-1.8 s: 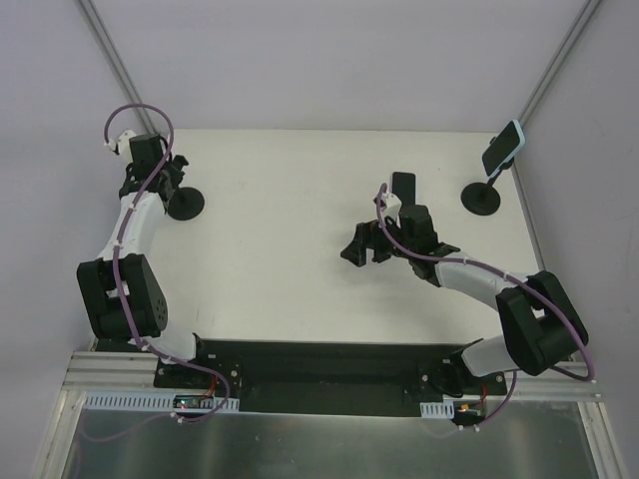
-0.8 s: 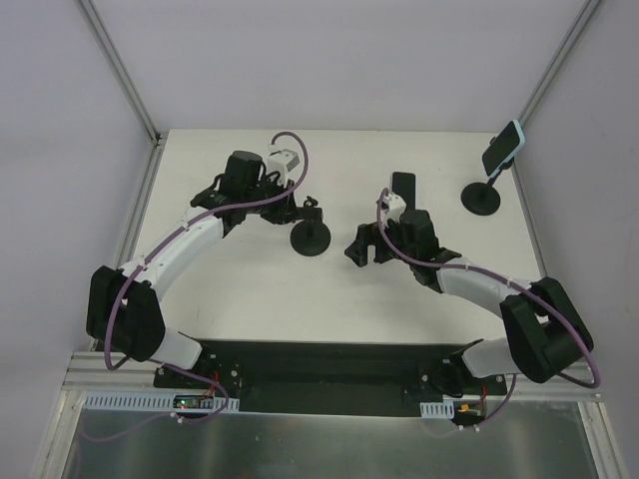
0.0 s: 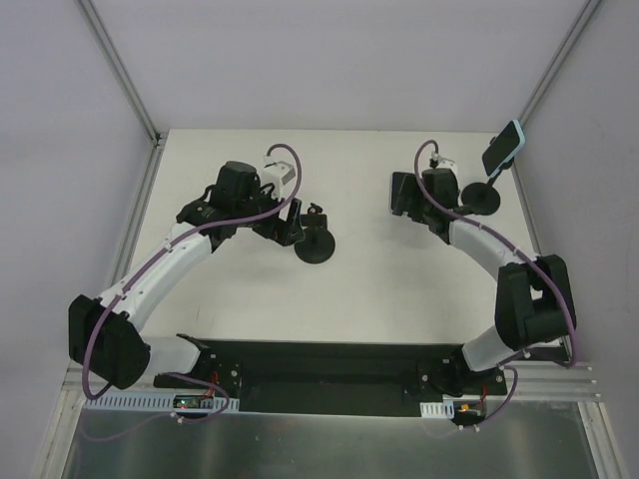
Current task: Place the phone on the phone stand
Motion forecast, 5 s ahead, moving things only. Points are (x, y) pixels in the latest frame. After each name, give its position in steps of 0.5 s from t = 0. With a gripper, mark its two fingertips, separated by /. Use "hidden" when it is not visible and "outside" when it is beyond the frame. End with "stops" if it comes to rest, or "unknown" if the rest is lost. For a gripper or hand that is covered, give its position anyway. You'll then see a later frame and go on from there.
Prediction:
black phone with lavender case: (403, 192) (403, 192) (402, 191) (398, 190) (397, 191) (397, 191) (397, 191) (396, 191) (395, 205) (382, 216) (362, 229)
robot's left gripper: (282, 222)/(305, 236) (269, 213)/(295, 228) (268, 212)/(295, 227) (268, 211)/(295, 227) (270, 213)/(296, 228) (269, 213)/(295, 228) (269, 213)/(296, 228) (269, 214)/(296, 229) (269, 214)/(296, 229) (277, 215)/(302, 230) (314, 207)/(333, 217)
robot's right gripper: (398, 206)/(430, 215) (390, 196)/(419, 202) (386, 206)/(414, 208) (403, 222)/(413, 223) (388, 232)/(420, 233) (383, 189)/(412, 192) (385, 189)/(414, 191) (386, 190)/(408, 191) (388, 206)/(411, 206) (377, 208)/(401, 207) (347, 228)/(372, 215)

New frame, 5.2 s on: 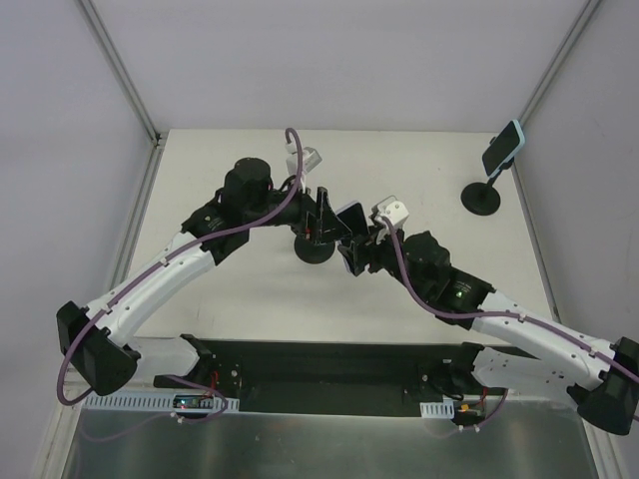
black phone with lavender case: (354, 237) (355, 240) (333, 260) (327, 284) (327, 289) (328, 281) (293, 245) (262, 221) (261, 221) (270, 226) (305, 258)
black round-base phone stand: (315, 237) (315, 237) (315, 237) (315, 237) (315, 237) (315, 237) (315, 237) (315, 237) (315, 237) (311, 238) (304, 258)
robot's left gripper: (334, 218)/(351, 230) (358, 225)/(359, 226) (330, 234)/(331, 237) (332, 267)/(332, 269) (332, 259)/(331, 267) (336, 267)/(334, 276) (321, 245)/(322, 248) (252, 206)/(255, 207) (257, 207)/(260, 208) (270, 213)/(273, 215) (306, 243)/(307, 246)
robot's right gripper: (341, 244)/(366, 228) (347, 253)/(372, 235) (337, 293)/(357, 265) (323, 295)/(325, 286) (321, 297)/(322, 294) (320, 288)/(320, 285) (317, 289)/(332, 262) (329, 236)/(353, 230) (316, 226)/(330, 221) (322, 222)/(329, 220) (326, 225)/(327, 224)

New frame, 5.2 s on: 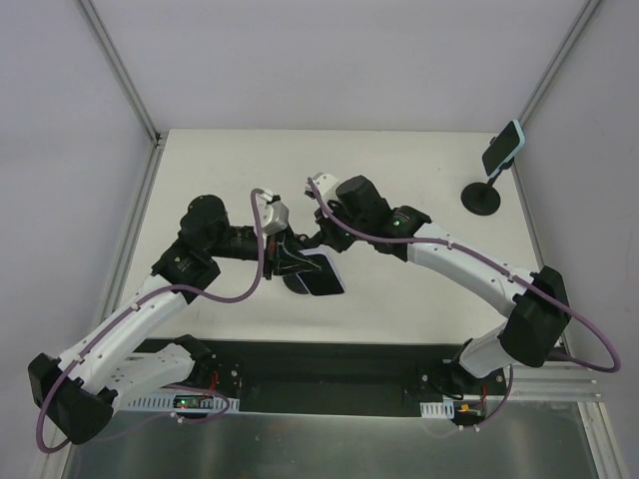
black phone with lavender case: (321, 272) (329, 274) (329, 271) (326, 266) (326, 263) (330, 262) (323, 240) (316, 246) (319, 283) stops
black round-base phone stand: (302, 267) (295, 284) (296, 286) (300, 280) hidden (330, 267) (315, 253) (311, 247) (324, 291) stops
robot's left gripper: (322, 261)/(322, 264) (338, 262)/(337, 265) (335, 263)/(335, 265) (329, 254)/(330, 257) (325, 247)/(327, 250) (329, 250)/(331, 252) (319, 231)/(321, 233) (318, 242)/(320, 245) (323, 274)/(323, 277) stops
robot's right gripper: (323, 238)/(323, 237) (314, 255)/(314, 254) (316, 257)/(317, 256) (330, 249)/(330, 248) (350, 248)/(351, 248) (352, 254)/(353, 253) (325, 278)/(342, 269) (347, 273)/(369, 254) (328, 294)/(333, 270) (323, 283)/(324, 277) (318, 289)/(327, 280)

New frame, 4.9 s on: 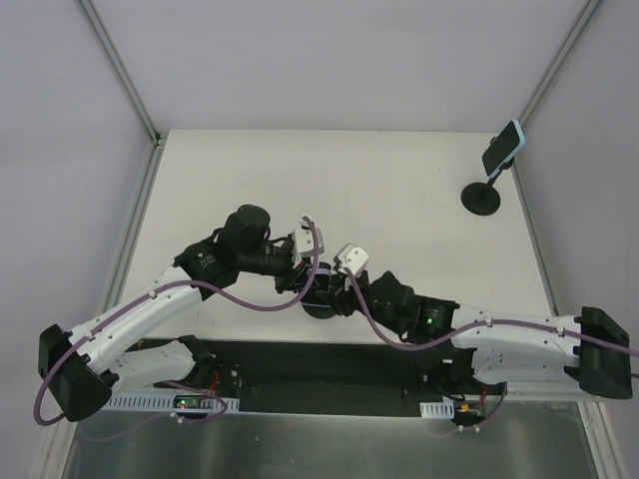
black phone with lavender case: (316, 285) (316, 277) (313, 266) (312, 267) (308, 266) (314, 256) (400, 228) (493, 213) (492, 203) (492, 203) hidden
black round-base phone stand: (321, 292) (319, 284) (312, 278) (312, 276) (309, 275) (318, 271) (403, 252) (484, 244) (487, 234) (487, 234) hidden
robot's left gripper: (319, 273)/(320, 277) (321, 263)/(322, 267) (318, 251)/(320, 256) (307, 226)/(321, 257) (297, 215)/(313, 251) (297, 216)/(314, 250) (298, 216)/(314, 251) (300, 220)/(315, 254) (302, 220)/(316, 254) (303, 220)/(318, 254) (301, 217)/(317, 249)
robot's right gripper: (317, 289)/(325, 280) (323, 278)/(334, 271) (321, 280)/(329, 268) (327, 280)/(335, 251) (310, 276)/(314, 253) (308, 259)/(310, 253) (381, 235)/(389, 232) (495, 218)/(503, 221) (493, 207)/(507, 210) (509, 212)/(544, 231) (471, 194)/(514, 207)

